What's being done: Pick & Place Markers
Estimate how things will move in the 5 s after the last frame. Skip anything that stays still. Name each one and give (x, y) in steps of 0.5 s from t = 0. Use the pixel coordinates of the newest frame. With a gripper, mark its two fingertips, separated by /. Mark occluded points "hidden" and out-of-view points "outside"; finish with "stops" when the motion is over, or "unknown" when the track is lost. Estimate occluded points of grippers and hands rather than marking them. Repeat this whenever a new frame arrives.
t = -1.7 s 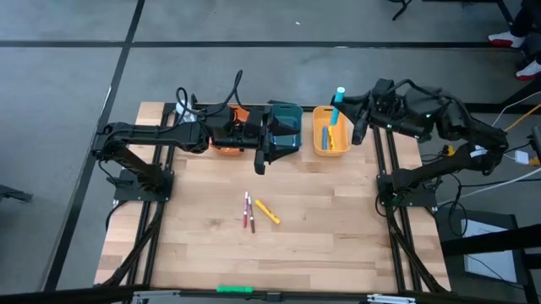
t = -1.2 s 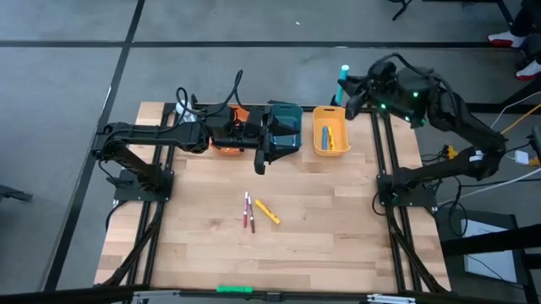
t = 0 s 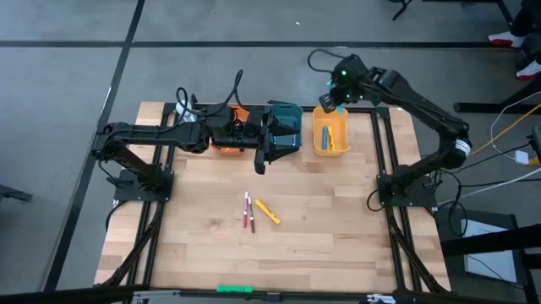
teal highlighter: (340, 96) (337, 112) (333, 127) (332, 133) (332, 133) (329, 138) stops
robot's right gripper: (332, 94)/(335, 93) (329, 119)/(332, 118) (329, 128)/(332, 127) (331, 127)/(334, 127) (331, 127)/(335, 127) (331, 128)/(335, 127) (331, 128)/(335, 127) (333, 128)/(333, 127) (331, 122)/(331, 122) (330, 108)/(330, 108) (332, 108)/(332, 108)

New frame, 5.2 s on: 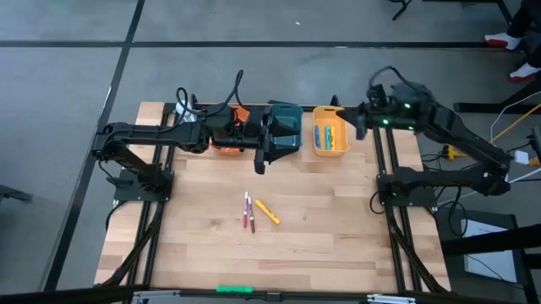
robot's left gripper: (300, 132)/(299, 148) (290, 165)/(288, 173) (263, 210)/(260, 216) (254, 220)/(251, 227) (257, 214)/(251, 227) (265, 208)/(259, 221) (267, 205)/(261, 218) stops
robot's right gripper: (336, 113)/(336, 113) (346, 123)/(346, 123) (342, 126)/(342, 126) (339, 127)/(339, 127) stops

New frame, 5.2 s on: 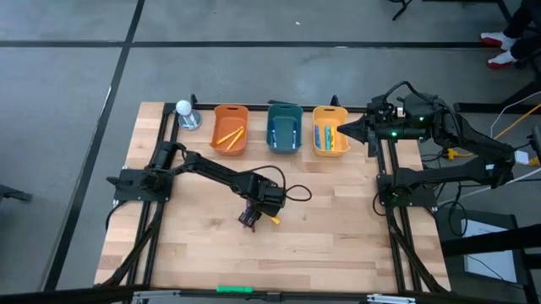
yellow highlighter: (267, 212) (267, 212) (273, 207) (282, 200) (293, 183) (305, 164) (316, 144) (321, 127) (325, 109) stops
robot's left gripper: (265, 205)/(260, 213) (263, 210)/(261, 212) (266, 205)/(264, 208) (279, 197)/(277, 200) (290, 186)/(288, 190) (305, 165)/(303, 169) (309, 143)/(309, 148) (319, 123)/(319, 128) (323, 109)/(323, 113) stops
robot's right gripper: (336, 129)/(336, 129) (336, 128)/(336, 128) (336, 128)/(336, 128) (336, 126)/(336, 126) (341, 125)/(341, 125) (345, 124)/(345, 124) (347, 119)/(347, 119) (349, 114)/(349, 114) (351, 113)/(351, 111) (346, 114)/(346, 104) (336, 114)/(335, 98)

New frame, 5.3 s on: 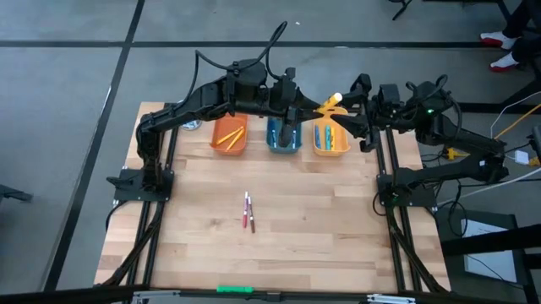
yellow highlighter: (326, 106) (326, 106) (327, 105) (327, 104) (327, 104) (331, 102) (336, 100) (341, 98) (340, 98) (337, 99) (335, 101)
robot's left gripper: (323, 109)/(323, 114) (323, 109)/(323, 114) (323, 109)/(323, 114) (323, 109)/(323, 115) (323, 101)/(323, 118) (321, 104)/(322, 122) (320, 107)/(320, 121) (312, 115)/(312, 116) (294, 115)/(294, 115) stops
robot's right gripper: (330, 114)/(329, 98) (323, 114)/(321, 97) (323, 106)/(323, 101) (323, 107)/(323, 102) (323, 108)/(323, 103) (337, 107)/(336, 102) (344, 99)/(345, 95) (339, 96)/(341, 93) (333, 90)/(335, 89) (331, 93)/(334, 92) (336, 100)/(339, 99)

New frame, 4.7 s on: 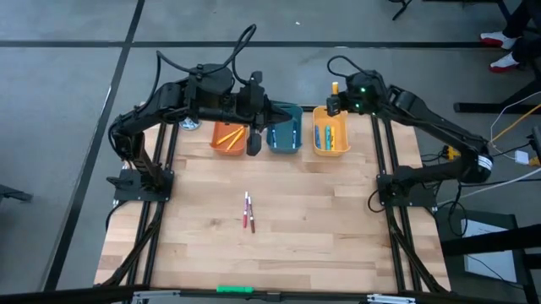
yellow highlighter: (336, 99) (335, 103) (333, 113) (332, 120) (330, 123) (329, 127) (327, 131) (325, 134) (324, 137) stops
robot's right gripper: (333, 96)/(336, 95) (336, 101)/(340, 100) (333, 110)/(337, 109) (330, 116)/(333, 115) (328, 120)/(332, 120) (328, 124)/(331, 124) (324, 130)/(327, 130) stops

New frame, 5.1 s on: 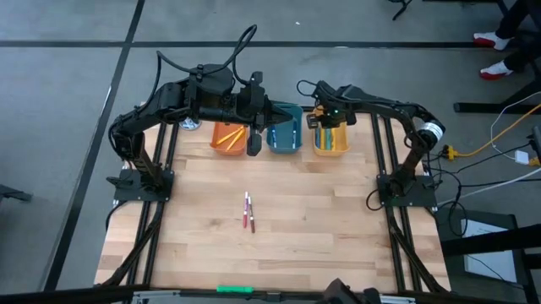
robot's left gripper: (292, 118)/(292, 118) (292, 118)/(292, 118) (289, 124)/(289, 124) (276, 151)/(276, 151) (257, 181)/(257, 181) (242, 213)/(242, 213) (236, 252)/(236, 252) (238, 281)/(238, 281) (235, 297)/(235, 298) (237, 294)/outside (232, 301)/outside
robot's right gripper: (325, 128)/(325, 128) (325, 115)/(325, 115) (325, 117)/(325, 117) (327, 125)/(327, 125) (333, 133)/(333, 133) (333, 134)/(333, 134) (333, 132)/(333, 132) (333, 136)/(333, 136) (333, 139)/(333, 139) stops

